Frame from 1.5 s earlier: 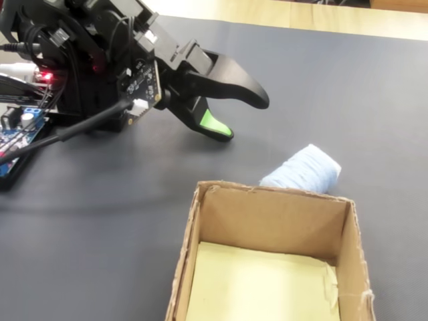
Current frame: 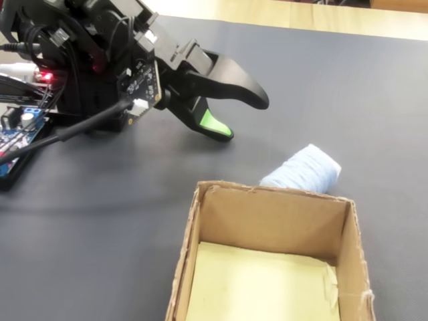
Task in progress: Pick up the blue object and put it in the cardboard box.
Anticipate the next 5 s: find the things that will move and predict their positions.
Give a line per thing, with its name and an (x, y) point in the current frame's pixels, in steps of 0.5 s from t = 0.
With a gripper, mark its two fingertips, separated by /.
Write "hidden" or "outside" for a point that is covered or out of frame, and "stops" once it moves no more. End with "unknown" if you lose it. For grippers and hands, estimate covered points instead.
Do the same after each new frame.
light blue yarn roll: (301, 175) (301, 175) (301, 175) (301, 175) (301, 175) (301, 175) (306, 189) (330, 134) (317, 150) (285, 236) (273, 320)
gripper: (254, 115)/(228, 131) (254, 115)/(228, 131) (253, 119)/(229, 130) (274, 108)/(251, 116) (307, 128)/(276, 128) (317, 178)/(284, 169) (307, 197)/(290, 192) (357, 120)/(338, 130) (344, 156)/(329, 167) (325, 175)/(299, 185) (373, 67)/(339, 104)

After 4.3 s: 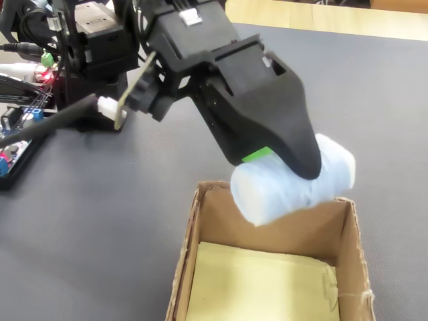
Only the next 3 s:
light blue yarn roll: (293, 180) (273, 320) stops
gripper: (322, 177)/(301, 185) (356, 121)/(325, 144) (350, 44)/(322, 81) (283, 92)/(259, 114) (261, 113)/(236, 129) (254, 119)/(228, 134) (254, 119)/(228, 133)

